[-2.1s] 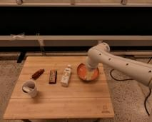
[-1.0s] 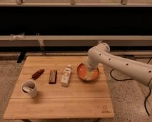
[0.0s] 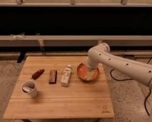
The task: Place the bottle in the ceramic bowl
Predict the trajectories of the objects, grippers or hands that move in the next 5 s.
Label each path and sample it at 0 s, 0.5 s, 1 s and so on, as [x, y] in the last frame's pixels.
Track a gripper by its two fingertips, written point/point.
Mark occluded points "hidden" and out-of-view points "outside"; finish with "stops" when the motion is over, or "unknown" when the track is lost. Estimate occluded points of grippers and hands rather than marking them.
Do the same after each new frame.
robot's right gripper: [84, 65]/[89, 80] [84, 65]/[89, 80] [84, 65]/[89, 80] [84, 65]/[89, 80] [84, 65]/[89, 79] [84, 65]/[89, 79] [84, 65]/[89, 79] [84, 65]/[89, 79] [83, 65]/[88, 79] [83, 65]/[88, 79] [79, 65]/[84, 79]

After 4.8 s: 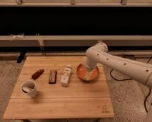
robot's right gripper: [82, 65]/[87, 80] [73, 65]/[78, 79] [71, 66]/[73, 79] [68, 66]/[69, 79] [64, 68]/[67, 81] [62, 70]/[68, 81] [63, 71]/[71, 82] [63, 73]/[71, 83] [64, 76]/[69, 82] [65, 78]/[66, 79] [63, 76]/[64, 77]

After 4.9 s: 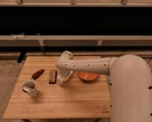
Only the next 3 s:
white plastic bottle: [65, 77] [65, 70] [71, 65] [77, 66] [82, 67] [84, 72] [84, 74]
robot's right gripper: [64, 77]/[64, 78] [63, 73]/[64, 73] [69, 67]/[70, 68] [74, 64]/[77, 70] [77, 62]/[83, 75] [81, 63]/[87, 76] [82, 63]/[88, 76]

